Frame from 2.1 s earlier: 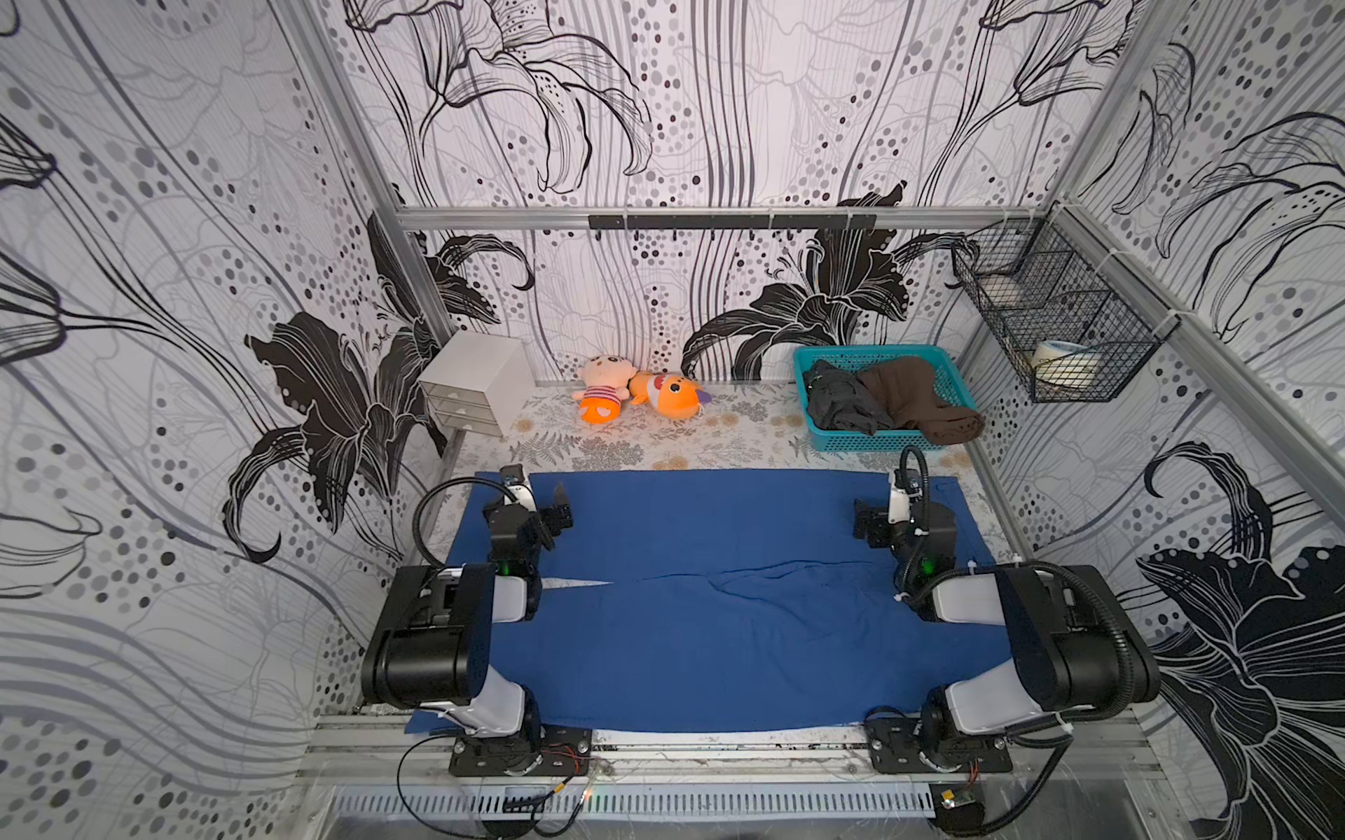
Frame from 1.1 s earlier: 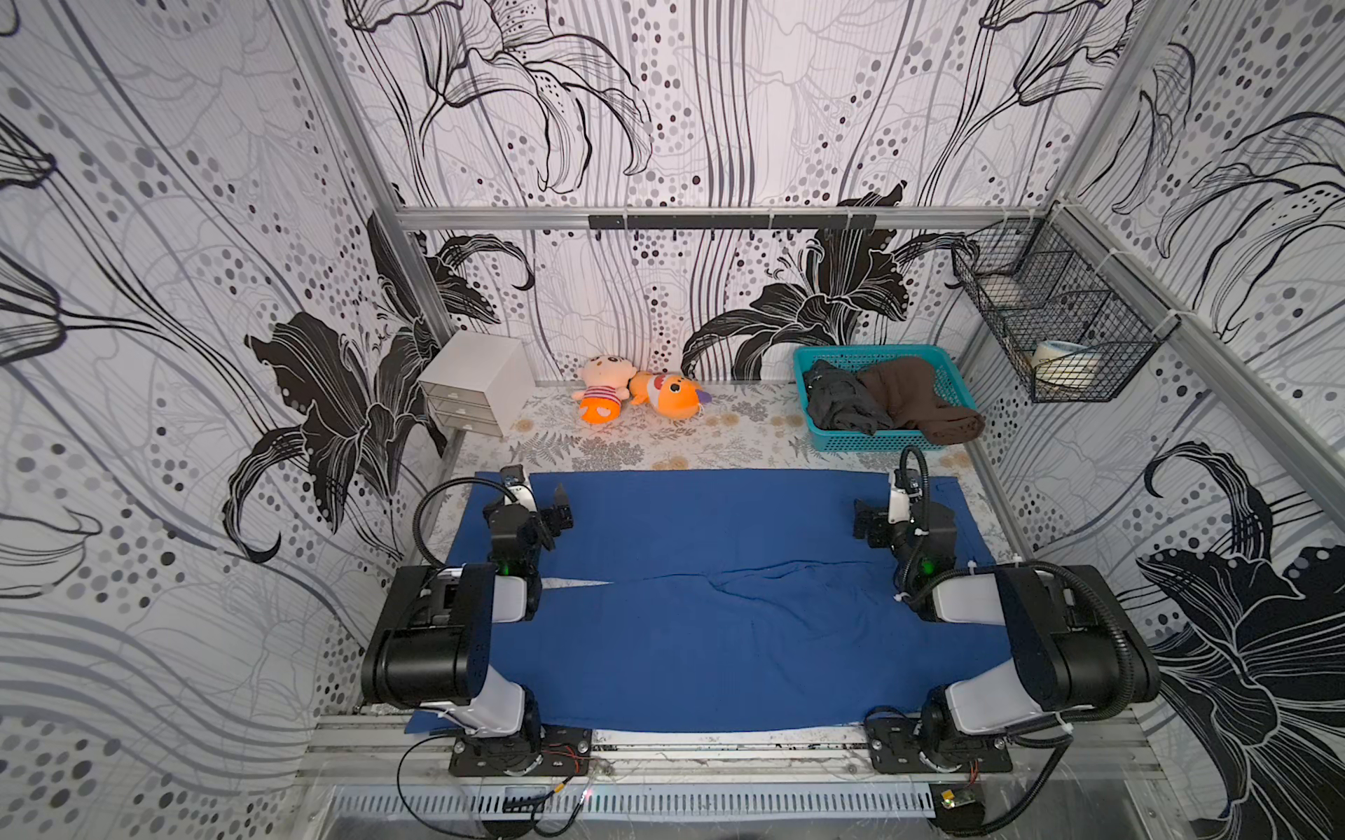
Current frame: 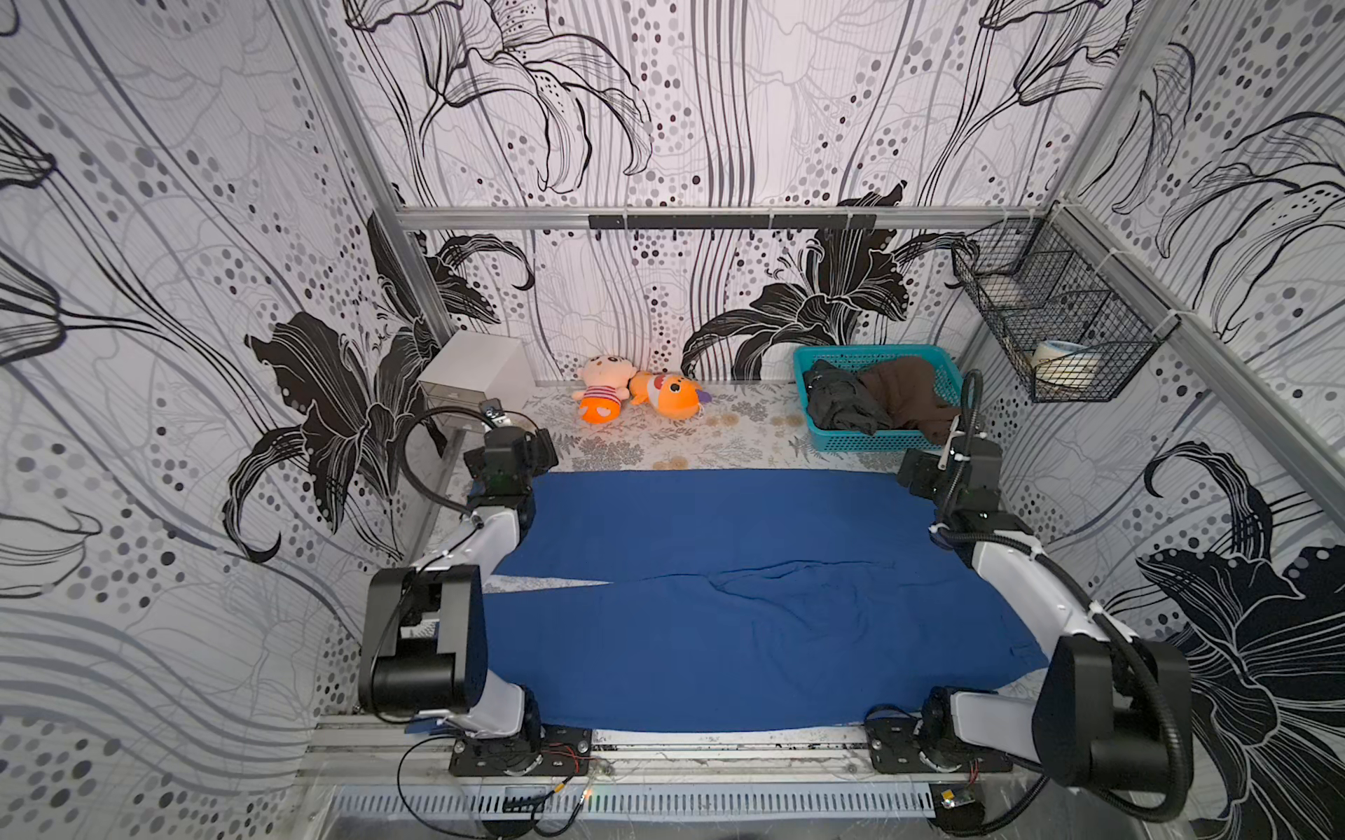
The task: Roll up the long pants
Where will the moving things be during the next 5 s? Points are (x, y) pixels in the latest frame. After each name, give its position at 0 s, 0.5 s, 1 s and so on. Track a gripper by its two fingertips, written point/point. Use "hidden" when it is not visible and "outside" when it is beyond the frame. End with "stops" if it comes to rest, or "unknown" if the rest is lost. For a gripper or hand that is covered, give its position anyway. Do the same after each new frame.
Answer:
left gripper: (523, 443)/(548, 439) (500, 479)/(523, 485) (489, 481)/(510, 491) (488, 481)/(509, 492) (490, 483)/(511, 493) (490, 483)/(511, 494) (488, 481)/(508, 493) (476, 465)/(493, 475) (483, 453)/(500, 464) (498, 447)/(515, 459) (501, 450)/(516, 461)
right gripper: (899, 475)/(918, 460) (933, 481)/(948, 462) (929, 479)/(944, 460) (929, 475)/(944, 456) (931, 476)/(946, 457) (935, 473)/(948, 458) (941, 477)/(948, 470) stops

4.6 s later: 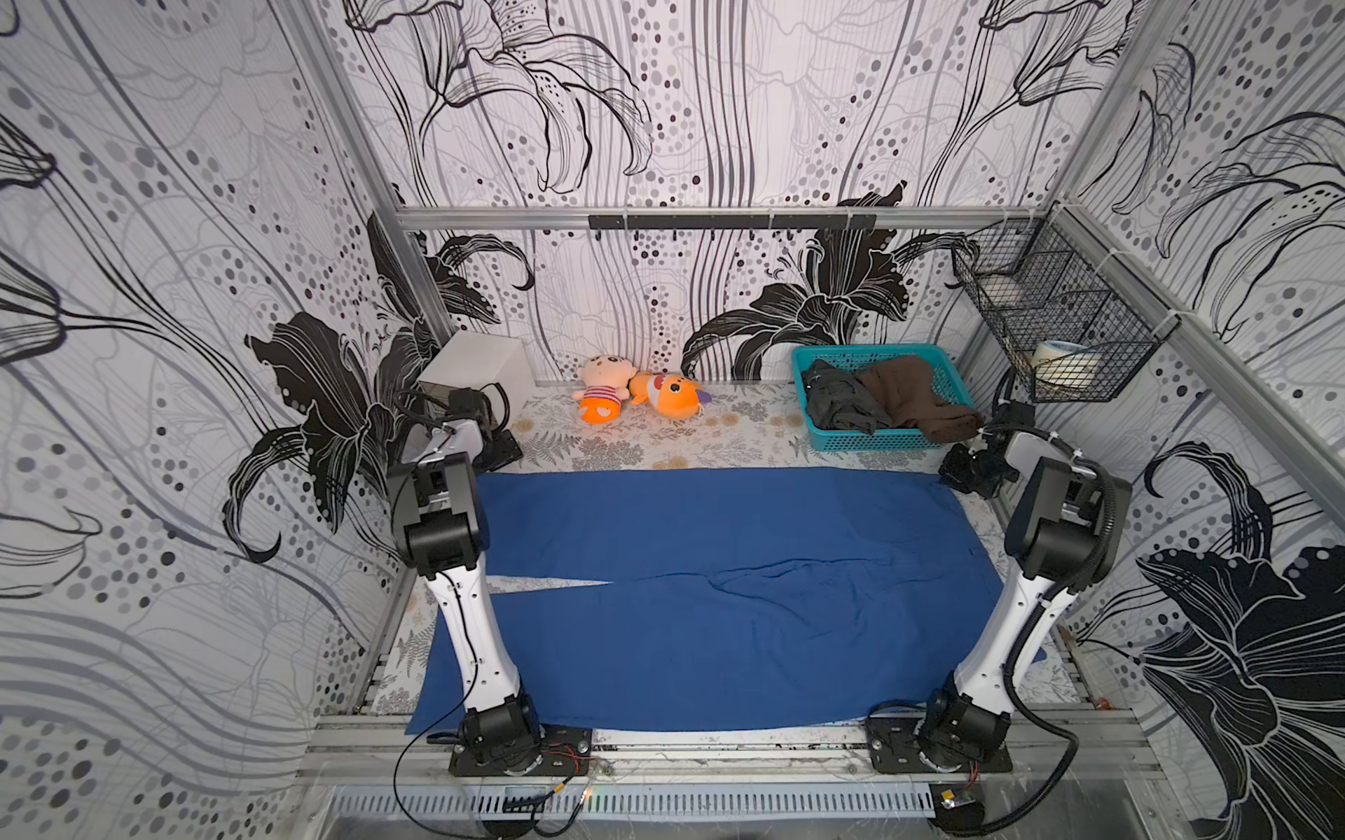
blue long pants: (731, 601) (731, 601) (731, 601) (731, 598) (732, 593) (733, 591) (736, 597) (739, 606) (739, 618) (736, 629) (736, 637)
left gripper: (502, 445)/(519, 458) (500, 451)/(515, 462) (494, 462)/(500, 464) (491, 454)/(498, 456) (493, 434)/(500, 436) (492, 435)/(499, 437) (490, 469)/(496, 471) (490, 508)/(496, 510) (476, 537)/(482, 539) (466, 568)/(472, 571) (459, 591)/(465, 593)
right gripper: (941, 477)/(948, 470) (941, 477)/(948, 470) (941, 477)/(948, 470) (943, 470)/(949, 464) (955, 465)/(962, 459) (963, 470)/(970, 464) (977, 494)/(983, 488) (1001, 527)/(1007, 521) (1006, 560)/(1012, 553) (1006, 595)/(1012, 589) (1014, 607)/(1021, 601)

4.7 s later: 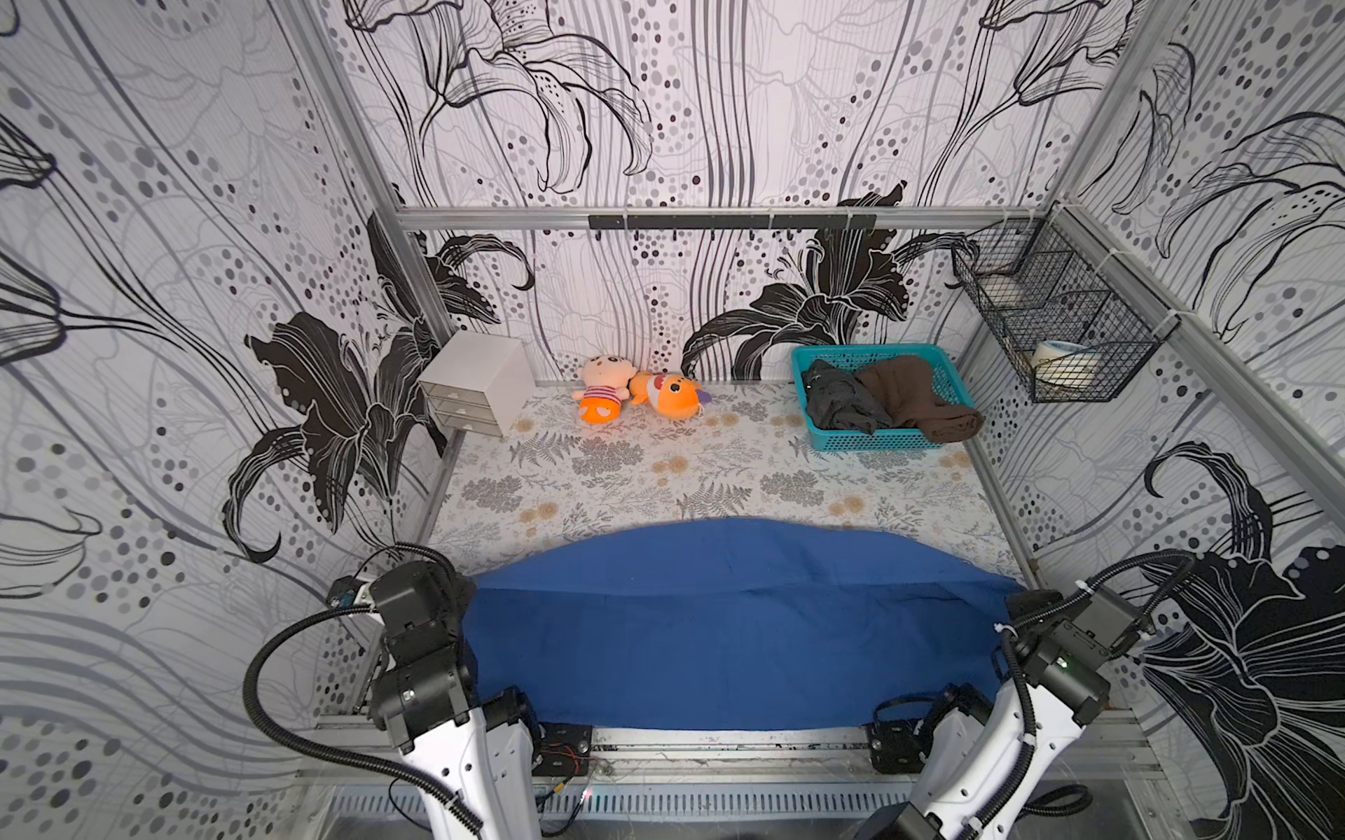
blue long pants: (736, 632) (736, 640) (736, 640) (736, 640) (736, 640) (736, 640) (736, 639) (731, 615) (719, 588) (712, 577) (711, 574)
left gripper: (462, 588)/(469, 590) (456, 594)/(462, 596) (448, 613)/(460, 617) (454, 533)/(479, 544) (537, 506)/(559, 525) (634, 569)/(655, 566) (654, 601)/(676, 593) (642, 576)/(668, 568) (629, 539)/(656, 529) (620, 536)/(647, 527) (606, 571)/(633, 558)
right gripper: (1009, 605)/(1015, 598) (1019, 609)/(1026, 603) (1023, 622)/(1036, 607) (994, 563)/(1021, 550) (872, 539)/(888, 517) (807, 601)/(811, 573) (787, 613)/(784, 582) (769, 585)/(763, 555) (751, 543)/(750, 513) (744, 530)/(748, 500) (744, 533)/(749, 504)

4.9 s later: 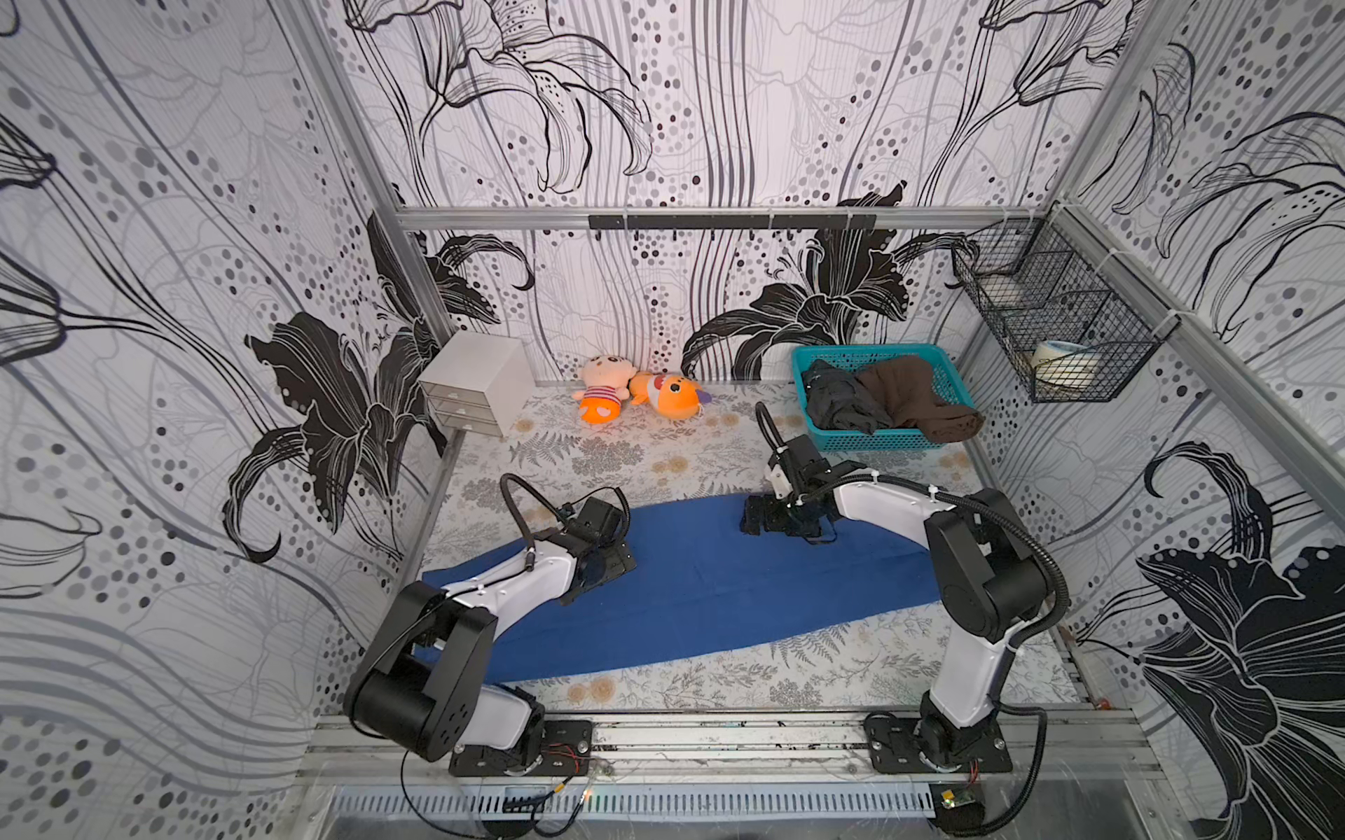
left gripper: (607, 580)/(635, 567) (601, 536)/(625, 524) (623, 550)/(649, 545) (633, 571)/(662, 570) (604, 577)/(632, 569) (601, 574)/(626, 564) (604, 573)/(629, 561) (604, 575)/(628, 563) (623, 578)/(642, 571) (640, 583)/(655, 580) (619, 573)/(638, 570)
right gripper: (744, 531)/(748, 502) (746, 539)/(754, 512) (756, 571)/(750, 543) (770, 603)/(751, 573) (776, 607)/(757, 579) (767, 602)/(746, 576) (766, 594)/(748, 571) (766, 589)/(748, 568) (766, 584)/(749, 562) (773, 572)/(758, 547) (778, 586)/(763, 559)

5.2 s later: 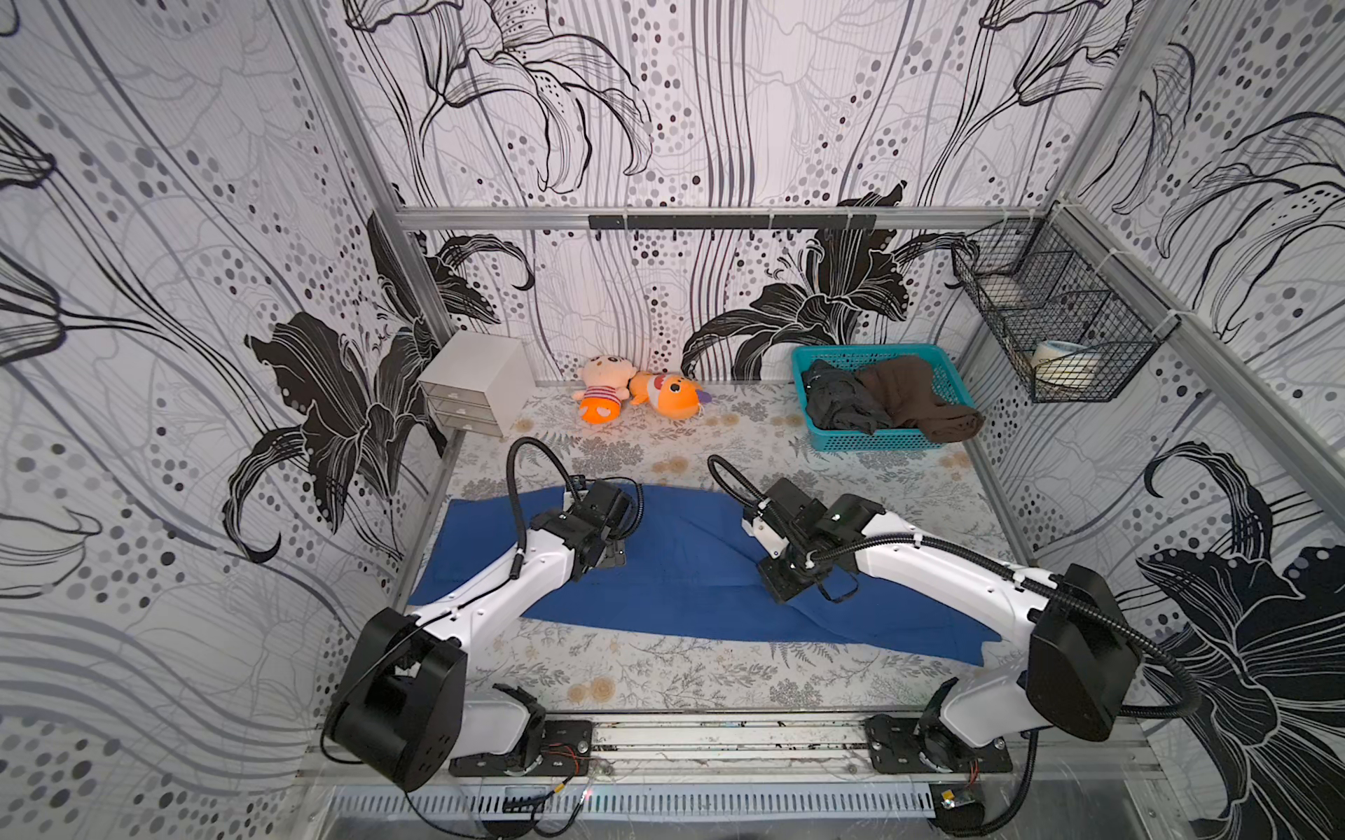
blue long pants: (706, 569) (707, 571) (709, 570) (714, 561) (721, 539) (726, 531) stops
left gripper: (603, 565)/(624, 561) (601, 566)/(623, 561) (586, 559)/(611, 549) (557, 551)/(579, 537) (551, 547)/(572, 533) (562, 544)/(583, 534) (586, 540)/(605, 542) (623, 567)/(638, 574) stops
right gripper: (778, 601)/(763, 571) (778, 606)/(762, 580) (773, 598)/(760, 569) (772, 562)/(768, 532) (785, 516)/(789, 487) (802, 498)/(810, 469) stops

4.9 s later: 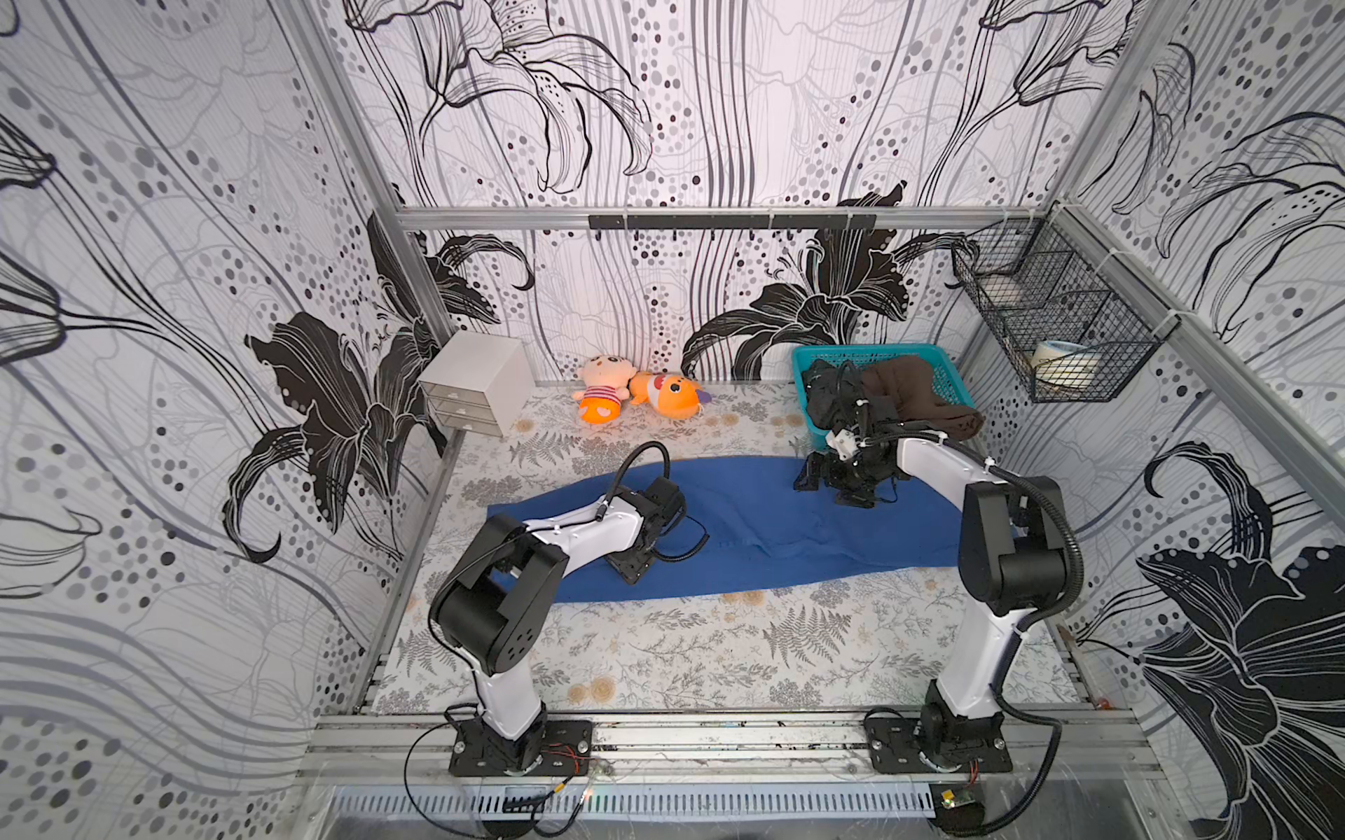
right gripper: (797, 489)/(809, 462) (795, 488)/(809, 460) (794, 487)/(809, 460) (794, 487)/(809, 460) (794, 487)/(809, 460) (795, 488)/(809, 461) (797, 490)/(809, 462) (797, 491)/(809, 464) (797, 493)/(809, 464) (817, 487)/(829, 459) (840, 485)/(853, 458)

